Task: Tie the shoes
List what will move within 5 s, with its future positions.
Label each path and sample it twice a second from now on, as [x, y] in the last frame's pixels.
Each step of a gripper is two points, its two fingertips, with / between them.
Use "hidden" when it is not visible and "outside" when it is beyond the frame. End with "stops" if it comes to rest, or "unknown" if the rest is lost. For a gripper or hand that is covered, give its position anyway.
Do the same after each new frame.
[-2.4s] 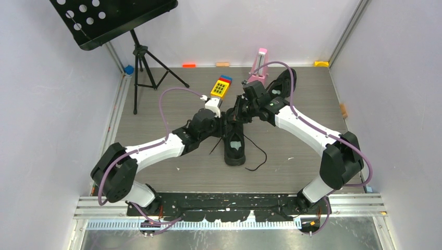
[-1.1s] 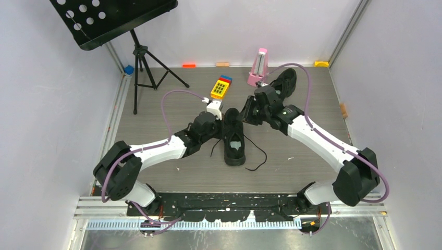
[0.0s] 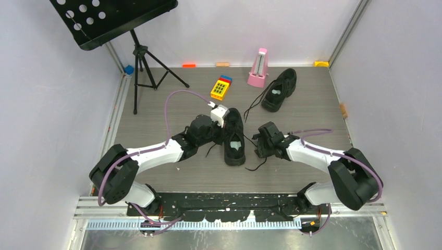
black shoelace: [239, 143] [239, 138] [237, 133] [233, 131] stops
robot's right gripper: [253, 139]/[256, 150] [265, 136]/[265, 136] [264, 126]/[264, 126] [244, 121]/[244, 121] [240, 113]/[240, 113] [242, 114]/[242, 114] [248, 110]/[248, 110] [246, 121]/[246, 121] [247, 108]/[255, 114] [249, 126]/[256, 134] [246, 125]/[247, 126]

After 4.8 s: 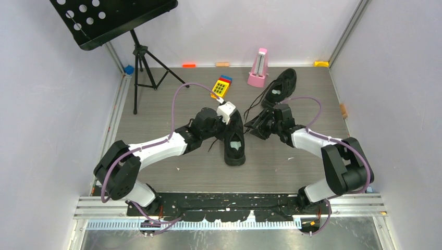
robot's left gripper: [230, 128]/[230, 128] [226, 127]/[226, 127] [226, 127]/[227, 127] [231, 124]/[231, 125] [231, 126]/[232, 126] [231, 125]/[231, 126] [232, 123]/[232, 124] [225, 125]/[230, 128] [219, 110]/[228, 112] [232, 118]/[238, 118] [228, 117]/[229, 117]
robot's right gripper: [245, 125]/[250, 131] [251, 124]/[251, 124] [246, 119]/[246, 119] [235, 115]/[235, 115] [233, 114]/[235, 117] [230, 118]/[232, 120] [231, 118]/[232, 119] [232, 121]/[232, 121] stops

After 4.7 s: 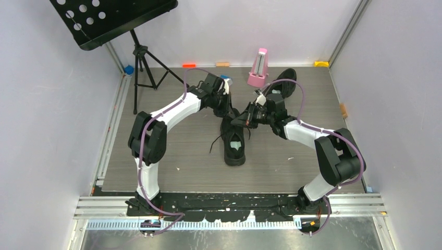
robot's left gripper: [234, 118]/[235, 118] [226, 118]/[227, 118] [224, 121]/[226, 120] [224, 120]/[225, 120] [226, 124]/[227, 124] [229, 125]/[229, 125] [228, 124]/[229, 124] [232, 125]/[233, 125] [236, 127]/[237, 127] [238, 128]/[239, 128] [242, 128]/[243, 128]

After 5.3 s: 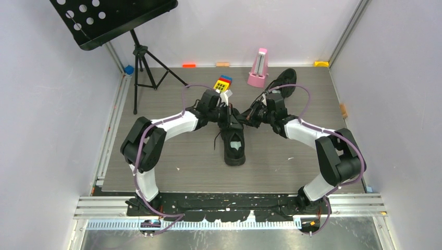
robot's right gripper: [236, 119]/[236, 119] [233, 112]/[233, 112] [233, 111]/[235, 113] [240, 107]/[246, 113] [248, 128]/[253, 131] [244, 128]/[248, 131] [240, 125]/[244, 129] [241, 125]/[241, 125] stops

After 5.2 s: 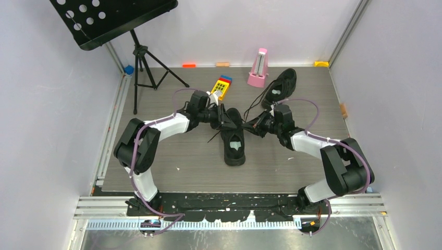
robot's left gripper: [235, 128]/[236, 127] [230, 121]/[234, 120] [236, 112]/[242, 113] [237, 116]/[245, 120] [235, 114]/[241, 117] [238, 120]/[244, 122] [240, 121]/[240, 121] [233, 120]/[233, 120] [231, 125]/[231, 126] [222, 122]/[222, 122] [222, 123]/[223, 123]
robot's right gripper: [242, 126]/[242, 126] [243, 128]/[243, 128] [241, 124]/[241, 124] [240, 125]/[240, 125] [240, 125]/[240, 125] [240, 126]/[240, 126] [240, 126]/[240, 126] [243, 129]/[243, 129] [248, 133]/[248, 133] [252, 136]/[252, 136] [253, 135]/[253, 135]

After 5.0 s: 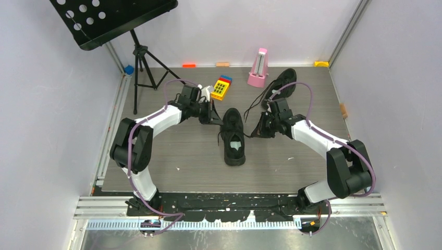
robot's left gripper: [222, 123]/[223, 123] [223, 121]/[223, 121] [228, 115]/[229, 115] [230, 116]/[230, 115] [231, 116]/[232, 116] [232, 116]/[232, 116] [232, 116]/[232, 116] [232, 117]/[232, 117] [229, 119]/[229, 119] stops
robot's right gripper: [252, 135]/[252, 135] [248, 127]/[248, 127] [245, 124]/[245, 124] [248, 134]/[249, 134] [249, 134]/[255, 135] [241, 131]/[244, 131] [238, 131]/[241, 131] [238, 131]/[238, 131] [239, 133]/[239, 133] [242, 135]/[242, 135] [246, 135]/[246, 135]

